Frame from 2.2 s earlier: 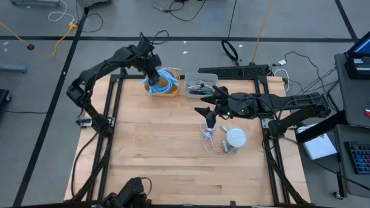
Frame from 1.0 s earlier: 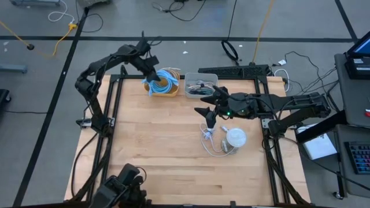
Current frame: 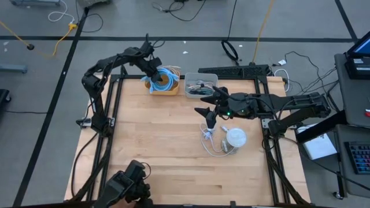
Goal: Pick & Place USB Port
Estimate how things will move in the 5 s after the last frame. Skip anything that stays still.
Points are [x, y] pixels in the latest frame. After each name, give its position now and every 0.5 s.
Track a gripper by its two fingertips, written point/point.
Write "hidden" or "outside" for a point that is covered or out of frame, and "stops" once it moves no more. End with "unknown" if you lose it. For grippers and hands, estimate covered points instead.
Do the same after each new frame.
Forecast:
robot's left gripper: [162, 82]/[162, 82] [163, 84]/[163, 84] [168, 85]/[168, 85] [186, 107]/[186, 107] [189, 109]/[189, 109] [193, 104]/[193, 104] [192, 103]/[192, 103] [192, 102]/[192, 102] [189, 101]/[189, 101] [193, 97]/[193, 97] [196, 96]/[196, 96]
robot's right gripper: [194, 108]/[200, 99] [194, 107]/[200, 98] [195, 107]/[200, 99] [204, 112]/[204, 112] [210, 111]/[210, 111] [213, 103]/[213, 103] [211, 101]/[211, 101] [211, 96]/[211, 96] [212, 93]/[212, 93] stops

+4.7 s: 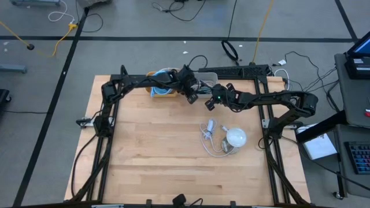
robot's left gripper: [194, 94]/[194, 94] [199, 91]/[199, 91] [198, 88]/[198, 88] [197, 94]/[197, 94] [196, 94]/[196, 94] [196, 97]/[196, 97] [196, 99]/[196, 99] [161, 97]/[161, 97] [152, 111]/[152, 111] [150, 118]/[150, 118] [150, 120]/[150, 120]
robot's right gripper: [212, 92]/[212, 92] [209, 94]/[209, 94] [204, 98]/[204, 98] [192, 99]/[192, 99] [200, 96]/[200, 96] [199, 94]/[199, 94] [194, 101]/[194, 101] [213, 99]/[213, 99] [236, 119]/[236, 119] [235, 128]/[235, 128] [236, 121]/[236, 121]

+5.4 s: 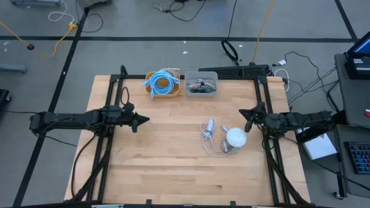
robot's left gripper: [150, 120]/[150, 120] [143, 122]/[143, 122] stops

